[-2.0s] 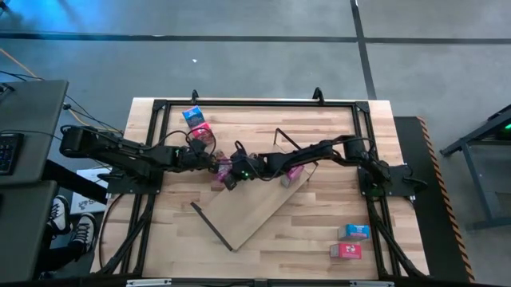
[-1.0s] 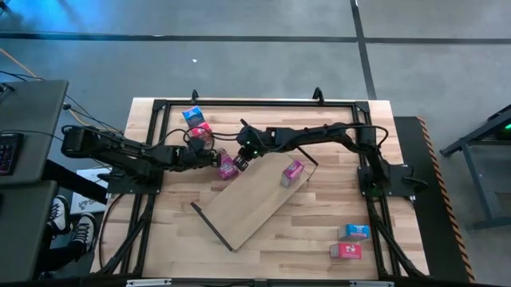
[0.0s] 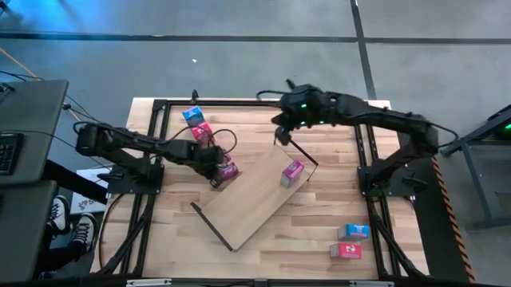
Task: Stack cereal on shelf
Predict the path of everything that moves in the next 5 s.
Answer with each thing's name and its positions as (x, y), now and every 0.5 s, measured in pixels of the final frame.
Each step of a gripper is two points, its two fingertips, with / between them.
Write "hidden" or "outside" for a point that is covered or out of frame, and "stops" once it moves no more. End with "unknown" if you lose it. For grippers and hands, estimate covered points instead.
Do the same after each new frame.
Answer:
purple cereal box: (225, 166) (236, 145) (241, 132) (240, 132) (240, 132) (240, 132) (251, 130) (271, 134) (296, 141) (321, 149) (331, 151)
robot's left gripper: (217, 174)/(217, 174) (240, 150)/(240, 150) (247, 126)/(247, 126) (226, 100)/(226, 100) (224, 104)/(224, 104) (227, 106)/(227, 106) (227, 106)/(227, 106) (227, 106)/(227, 106) (227, 106)/(227, 106) (229, 105)/(229, 105) (244, 115)/(244, 115)
robot's right gripper: (272, 121)/(272, 121) (284, 117)/(284, 117) (287, 103)/(287, 103) (259, 106)/(259, 106) (248, 128)/(248, 128) (243, 130)/(243, 130) (251, 129)/(251, 129) (288, 126)/(288, 126) (320, 134)/(320, 134) (336, 149)/(336, 149) (336, 152)/(336, 152)

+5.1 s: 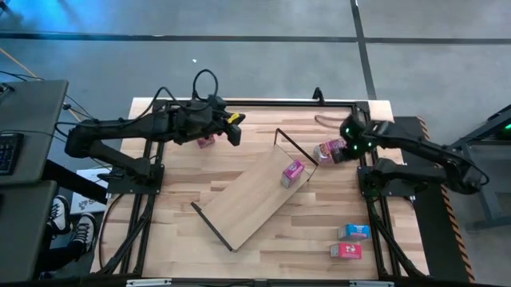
purple cereal box: (331, 151) (329, 150) (319, 141) stops
robot's right gripper: (340, 161)/(340, 161) (345, 151)/(345, 151) (323, 121)/(323, 121) (311, 147)/(311, 147) (319, 156)/(319, 156) (327, 148)/(327, 148) (325, 148)/(325, 148) (324, 148)/(324, 148) (326, 147)/(326, 147) (322, 147)/(322, 147) (323, 152)/(323, 152)

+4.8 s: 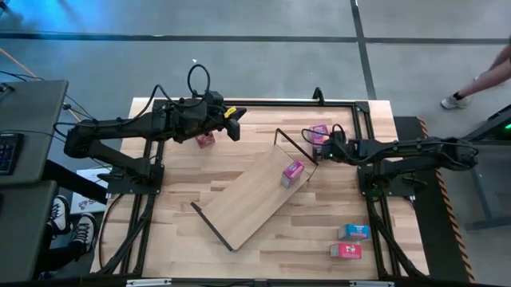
robot's right gripper: (323, 150)/(323, 150) (323, 159)/(323, 159) (323, 159)/(323, 159) (327, 153)/(327, 153) (324, 151)/(324, 151) (325, 151)/(325, 151) (325, 159)/(325, 159) (327, 162)/(327, 162) (326, 147)/(326, 147) stops

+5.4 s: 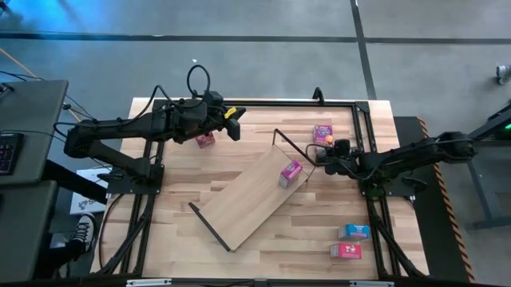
robot's right gripper: (325, 148)/(325, 148) (321, 153)/(321, 153) (320, 156)/(320, 156) (314, 167)/(314, 167) (324, 151)/(324, 151) (320, 144)/(320, 144) (324, 142)/(324, 142) (323, 150)/(323, 150) (326, 160)/(326, 160) (323, 157)/(323, 157) (322, 150)/(322, 150)

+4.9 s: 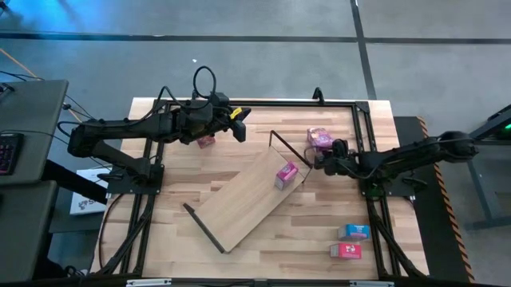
purple cereal box: (320, 140) (320, 135) (320, 130) (318, 126) (316, 123) (315, 124) (315, 124) (315, 124) (315, 124) (315, 122) (309, 120)
robot's left gripper: (250, 109)/(250, 109) (250, 109)/(250, 109) (250, 109)/(250, 109) (251, 109)/(251, 109) (250, 109)/(250, 109) (247, 104)/(247, 104) (237, 97)/(237, 97) (237, 97)/(237, 97) (237, 97)/(237, 97) (237, 98)/(237, 98) (234, 96)/(234, 96)
robot's right gripper: (322, 152)/(322, 152) (323, 141)/(323, 141) (321, 135)/(321, 135) (321, 132)/(321, 132) (311, 132)/(311, 132) (317, 115)/(321, 110) (316, 123)/(316, 109) (318, 125)/(315, 111) (318, 126)/(315, 113) (318, 124)/(316, 117) (317, 108)/(317, 102)

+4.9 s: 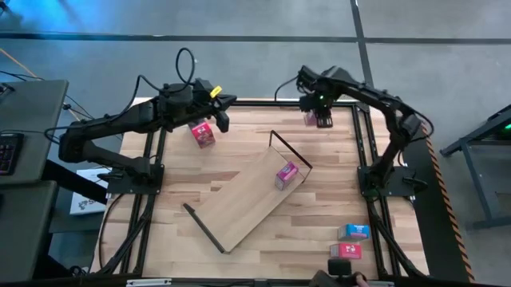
purple cereal box: (315, 116) (289, 136) (263, 156) (265, 163) (274, 166) stops
robot's left gripper: (236, 97)/(236, 97) (220, 89)/(220, 89) (219, 88)/(219, 88) (219, 89)/(219, 89) (219, 89)/(219, 89) (219, 89)/(219, 89) (219, 90)/(219, 90) (219, 91)/(219, 91) (219, 91)/(219, 91) (217, 94)/(217, 94) (217, 95)/(219, 97)
robot's right gripper: (320, 116)/(319, 110) (286, 99)/(287, 92) (267, 156)/(265, 150) (276, 161)/(273, 156) (279, 164)/(275, 159) (284, 166)/(280, 161) (282, 169)/(276, 161) (284, 169)/(277, 159) (272, 163)/(267, 152) (287, 145)/(287, 133) (295, 137)/(298, 127)

